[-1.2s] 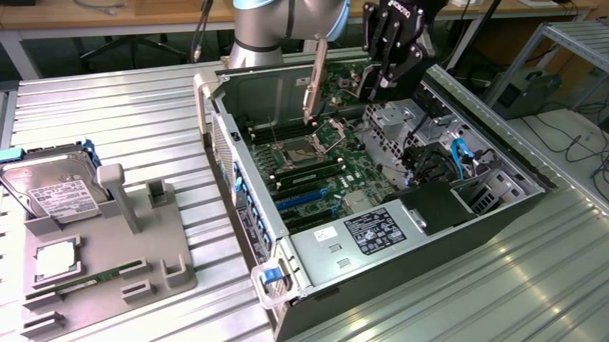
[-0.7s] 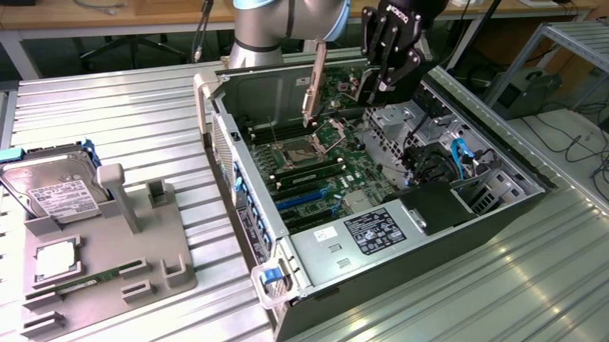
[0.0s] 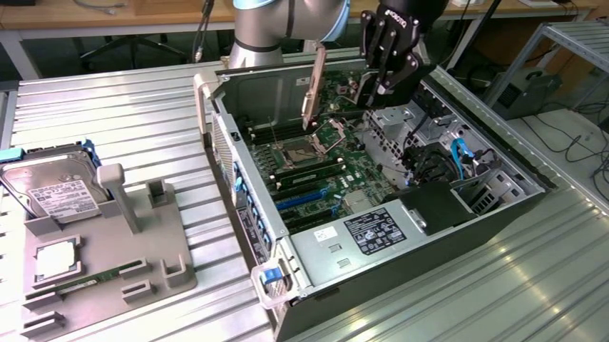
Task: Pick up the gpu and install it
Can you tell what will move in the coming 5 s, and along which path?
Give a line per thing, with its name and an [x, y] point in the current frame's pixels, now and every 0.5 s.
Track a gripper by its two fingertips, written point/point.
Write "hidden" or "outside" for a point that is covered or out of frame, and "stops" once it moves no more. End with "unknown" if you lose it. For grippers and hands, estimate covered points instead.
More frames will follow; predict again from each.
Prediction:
green graphics card with metal bracket: [361, 87] [360, 90] [359, 92] [358, 94] [357, 96] [356, 100] [355, 103] [354, 106] [353, 109] stops
gripper: [368, 96]/[374, 105] [367, 98]/[373, 106] [367, 100]/[373, 108] [366, 102]/[372, 110] [365, 104]/[371, 112] [364, 107]/[370, 116] [362, 111]/[368, 119] [361, 114]/[367, 122] [360, 116]/[366, 125] stops

